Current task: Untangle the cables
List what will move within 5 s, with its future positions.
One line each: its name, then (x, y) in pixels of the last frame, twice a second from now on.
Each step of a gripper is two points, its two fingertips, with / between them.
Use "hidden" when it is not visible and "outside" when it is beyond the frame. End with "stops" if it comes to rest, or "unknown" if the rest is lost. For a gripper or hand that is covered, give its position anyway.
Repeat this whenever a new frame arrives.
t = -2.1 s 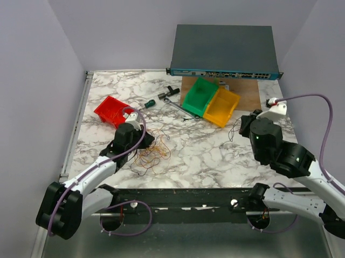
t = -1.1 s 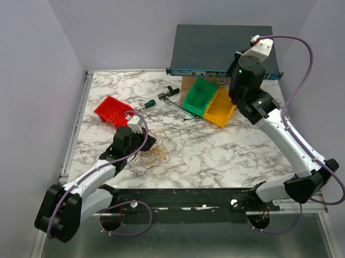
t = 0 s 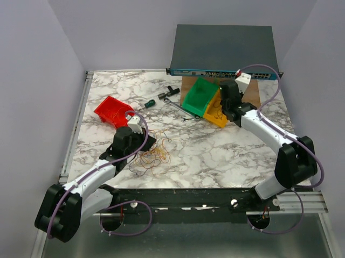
dark purple cable: (147, 156) (147, 156) (147, 156) (147, 156) (147, 156) (148, 156) (152, 156) (155, 156) (157, 153) (160, 150) (198, 129)
orange cable: (153, 152) (153, 152) (153, 152) (153, 152) (153, 152) (155, 152) (158, 153) (161, 155) (164, 153) (168, 149) (200, 128)
yellow cable: (156, 154) (156, 154) (156, 154) (156, 154) (156, 154) (158, 155) (162, 158) (165, 161) (168, 158) (170, 152) (202, 130)
robot's left gripper: (156, 139)/(156, 139) (156, 139)/(156, 139) (156, 139)/(156, 139) (156, 139)/(156, 139) (156, 139)/(156, 139) (160, 140)/(160, 140) (168, 143)/(168, 143) (172, 146)/(172, 146) (169, 143)/(172, 145) (166, 144)/(172, 147) (166, 148)/(171, 149)
robot's right gripper: (230, 98)/(230, 98) (230, 98)/(230, 98) (230, 104)/(231, 104) (223, 97)/(229, 101) (222, 102)/(228, 106) (189, 136)/(200, 136) (183, 146)/(189, 142) (180, 145)/(182, 143) (187, 139)/(187, 138) (192, 125)/(192, 124) (226, 82)/(226, 82)

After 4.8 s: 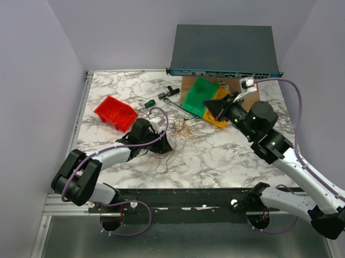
dark purple cable: (168, 141) (242, 112) (218, 119) (181, 135) (218, 134) (220, 142) (212, 145) (208, 147) (208, 147) (206, 147) (182, 150)
orange cable: (175, 138) (239, 113) (218, 119) (186, 129) (227, 134) (236, 143) (227, 148) (223, 150) (223, 152) (223, 151) (200, 149)
yellow cable: (176, 140) (240, 115) (221, 129) (199, 135) (223, 141) (227, 149) (228, 153) (228, 155) (228, 155) (227, 155) (199, 150)
robot's left gripper: (167, 147)/(172, 149) (168, 147)/(169, 148) (170, 140)/(181, 150) (180, 136)/(180, 136) (152, 134)/(152, 134) (137, 132)/(137, 132) (158, 132)/(170, 137) (199, 141)/(207, 151) (213, 146)/(220, 152) (213, 148)/(213, 148) (210, 131)/(210, 131)
robot's right gripper: (205, 100)/(205, 100) (248, 73)/(248, 73) (228, 78)/(228, 78) (207, 93)/(207, 93) (282, 91)/(282, 91) (285, 105)/(285, 105) (255, 126)/(255, 126) (253, 124)/(253, 124) (254, 123)/(254, 123) (251, 127)/(252, 128) (211, 140)/(226, 140)

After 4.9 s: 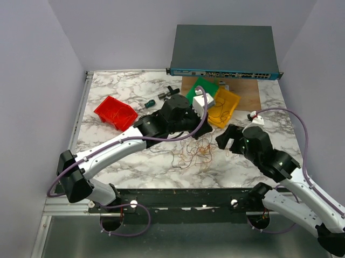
dark purple cable: (182, 150) (183, 149) (184, 147) (168, 143) (159, 142) (160, 140) (164, 138) (167, 144) (166, 146) (166, 148) (167, 151)
orange cable: (199, 150) (203, 147) (206, 144) (178, 146) (163, 146) (173, 145) (189, 145) (174, 148) (170, 150) (175, 152) (180, 155)
yellow cable: (199, 152) (199, 145) (198, 139) (173, 141) (160, 141) (162, 136) (165, 133) (171, 143) (169, 146) (166, 146) (164, 145)
robot's left gripper: (212, 129)/(212, 129) (207, 121)/(207, 121) (173, 102)/(173, 102) (168, 104)/(168, 104) (167, 100)/(167, 100) (149, 89)/(149, 89) (93, 88)/(93, 88) (128, 103)/(128, 103) (120, 117)/(120, 117) (111, 117)/(111, 117) (98, 117)/(98, 117)
robot's right gripper: (217, 138)/(234, 141) (196, 141)/(203, 136) (225, 134)/(225, 134) (203, 138)/(217, 136) (170, 153)/(179, 142) (184, 144)/(184, 144) (231, 149)/(231, 149) (225, 136)/(238, 143) (183, 143)/(198, 138) (155, 140)/(169, 135) (188, 143)/(188, 143)

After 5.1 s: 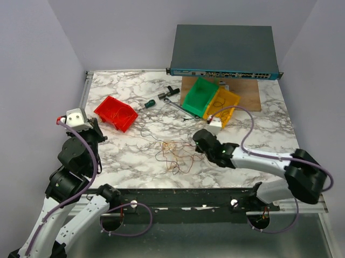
dark purple cable: (167, 151) (175, 151) (174, 154) (171, 154) (170, 154) (187, 153) (198, 156) stops
orange cable: (182, 156) (196, 157) (186, 160) (182, 160) (180, 160) (205, 160) (222, 154) (224, 158) stops
yellow cable: (163, 145) (168, 149) (156, 153) (157, 151) (157, 150) (174, 142) (166, 144) (173, 150) (176, 153) (176, 153) (173, 152)
robot's left gripper: (94, 118)/(94, 118) (84, 120)/(84, 120) (95, 120)/(95, 120) (93, 119)/(93, 119) (89, 117)/(89, 117) (76, 118)/(76, 118) (57, 123)/(57, 123) (96, 118)/(96, 118) (101, 121)/(101, 121) (100, 121)/(100, 121) (98, 120)/(98, 120)
robot's right gripper: (198, 141)/(198, 141) (243, 139)/(246, 141) (192, 141)/(207, 136) (158, 154)/(168, 143) (159, 156)/(159, 156) (219, 137)/(219, 137) (262, 144)/(262, 144) (246, 126)/(261, 138) (197, 140)/(212, 137) (178, 148)/(192, 140) (181, 155)/(189, 148)

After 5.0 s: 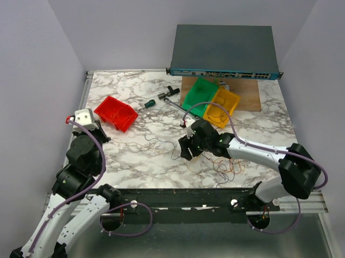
orange cable: (225, 160) (225, 160) (225, 156) (225, 156) (224, 155) (220, 153) (213, 154) (213, 154) (214, 154) (218, 156) (220, 156)
yellow cable: (172, 152) (160, 141) (189, 139) (224, 148) (218, 140) (212, 135) (218, 142) (217, 136) (208, 134) (165, 146) (130, 157)
robot's left gripper: (98, 120)/(98, 120) (89, 119)/(89, 119) (72, 121)/(72, 121) (94, 116)/(94, 116) (134, 128)/(151, 133) (166, 127)/(178, 134) (178, 116)/(186, 122) (186, 114)/(186, 114) (166, 115)/(166, 115) (155, 120)/(155, 120) (127, 131)/(127, 131)
robot's right gripper: (182, 155)/(189, 149) (192, 148)/(192, 148) (241, 131)/(241, 131) (235, 126)/(235, 126) (209, 119)/(209, 119) (204, 112)/(204, 112) (199, 113)/(199, 113) (201, 111)/(201, 111) (253, 112)/(253, 112) (248, 117)/(257, 122) (186, 141)/(201, 137)

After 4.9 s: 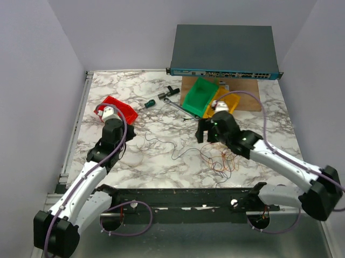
yellow cable: (132, 155) (119, 162) (118, 161) (118, 161) (118, 161) (122, 160) (124, 154) stops
robot's left gripper: (132, 126)/(132, 126) (112, 141)/(112, 141) (103, 146)/(106, 142) (103, 148)/(117, 137) (112, 142)/(129, 138) (121, 142)/(123, 142) (121, 137)/(121, 137) (106, 145)/(125, 142) (121, 147)/(125, 146) (124, 138)/(124, 138) (130, 134)/(130, 134)
robot's right gripper: (197, 134)/(213, 131) (173, 150)/(184, 145) (178, 148)/(178, 148) (185, 144)/(186, 144) stops

